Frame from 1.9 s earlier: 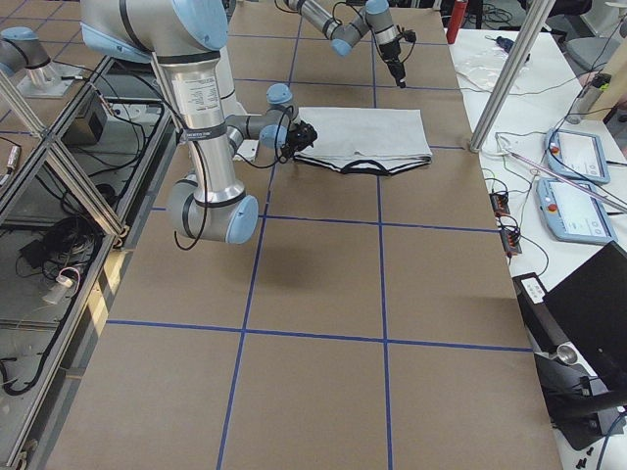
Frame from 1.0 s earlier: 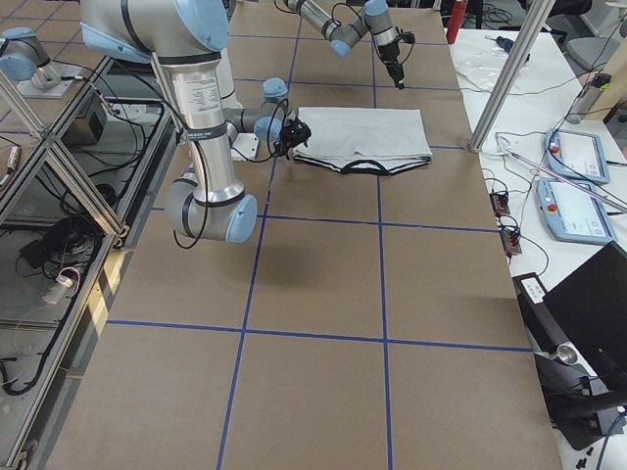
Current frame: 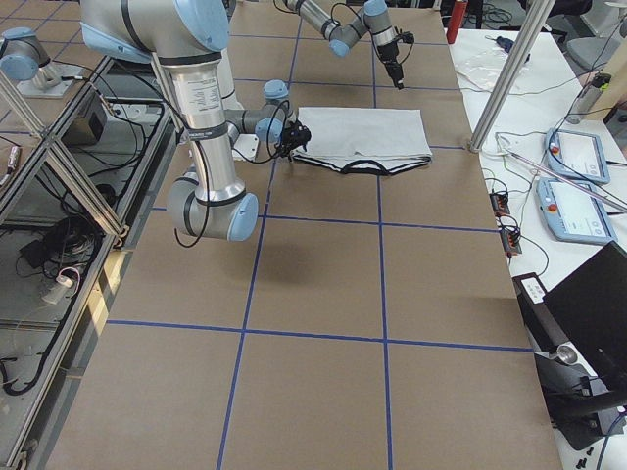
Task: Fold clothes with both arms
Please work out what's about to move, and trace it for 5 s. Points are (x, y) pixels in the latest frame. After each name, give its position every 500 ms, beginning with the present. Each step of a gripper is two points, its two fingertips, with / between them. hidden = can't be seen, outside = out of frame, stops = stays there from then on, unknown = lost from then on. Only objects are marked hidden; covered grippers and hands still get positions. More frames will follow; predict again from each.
grey shirt with black trim: (362, 139) (362, 139) (362, 139) (362, 139) (362, 139) (362, 139) (362, 139) (360, 139) (353, 141) (346, 142) (346, 143)
robot's left gripper: (398, 87)/(401, 89) (396, 87)/(399, 89) (363, 100)/(367, 101) (311, 102)/(315, 105) (297, 104)/(301, 107) (296, 109)/(301, 112) (297, 111)/(301, 114) (298, 112)/(301, 114) (299, 111)/(299, 112) (293, 104)/(293, 104) (289, 96)/(289, 96)
robot's right gripper: (305, 151)/(292, 160) (300, 154)/(299, 155) (300, 150)/(299, 151) (300, 152)/(299, 152) (300, 151)/(298, 152) (299, 150)/(298, 150) (299, 150)/(298, 151) (299, 150)/(298, 150) (299, 150)/(298, 151) (288, 147)/(287, 148) (273, 142)/(272, 143)

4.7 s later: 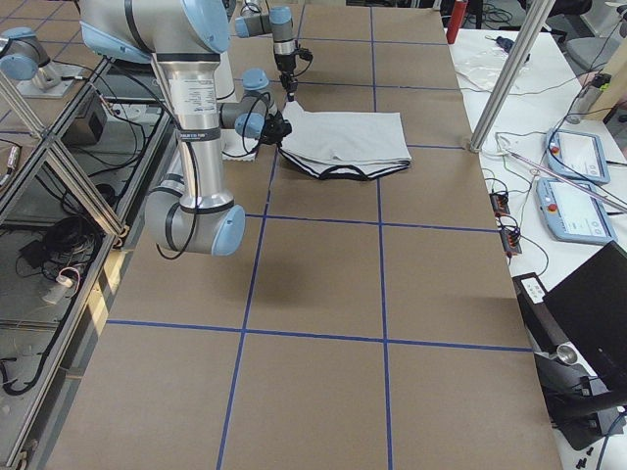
grey shirt with black trim: (344, 142) (347, 143) (350, 145) (356, 147) (360, 148) (364, 149) stops
robot's left gripper: (292, 102)/(292, 102) (287, 91)/(287, 91) (313, 87)/(313, 87) (351, 90)/(351, 90) (373, 97)/(373, 97) (384, 101)/(385, 101) (401, 96)/(404, 99) (407, 89)/(410, 92) (398, 82)/(400, 84) (391, 71)/(393, 73) (390, 71)/(391, 73)
robot's right gripper: (278, 146)/(277, 147) (280, 140)/(279, 140) (316, 135)/(315, 136) (350, 137)/(349, 138) (374, 140)/(373, 141) (389, 146)/(388, 147) (415, 153)/(400, 165) (425, 155)/(409, 170) (409, 145)/(393, 161) (403, 145)/(386, 157) (398, 145)/(381, 157)

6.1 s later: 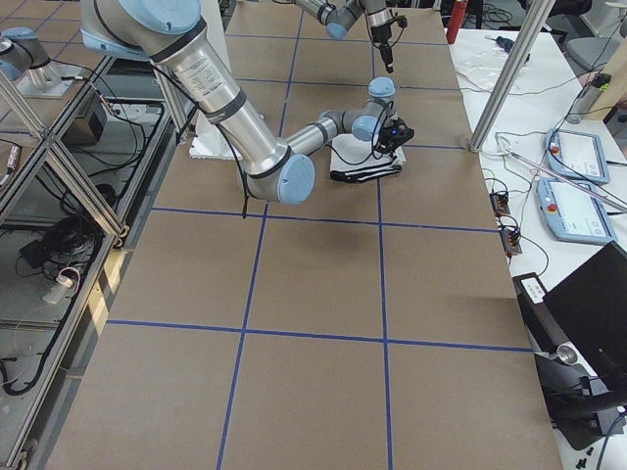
robot's left gripper: (389, 72)/(391, 74) (389, 72)/(391, 74) (389, 71)/(391, 73) (387, 65)/(387, 68) (385, 34)/(383, 37) (385, 6)/(381, 10) outside outside outside stops
robot's right gripper: (393, 156)/(392, 157) (402, 159)/(401, 160) (416, 168)/(404, 176) (416, 189)/(399, 205) (394, 228)/(383, 252) (364, 277)/(361, 307) (344, 290)/(344, 323) (340, 290)/(340, 324) stops

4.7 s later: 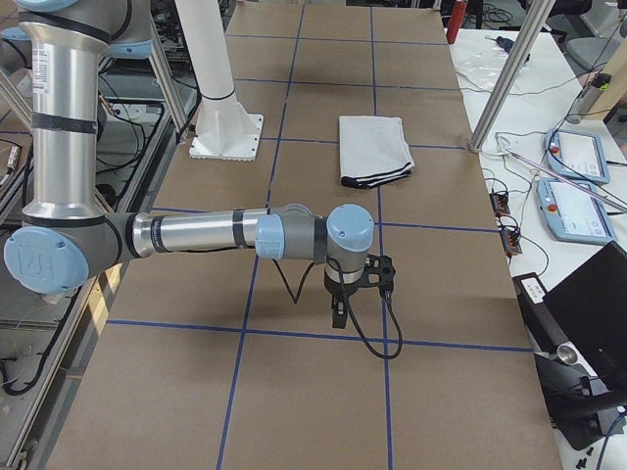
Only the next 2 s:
robot's right gripper: (338, 288)/(337, 322) (339, 285)/(339, 319) (347, 279)/(347, 312) stops

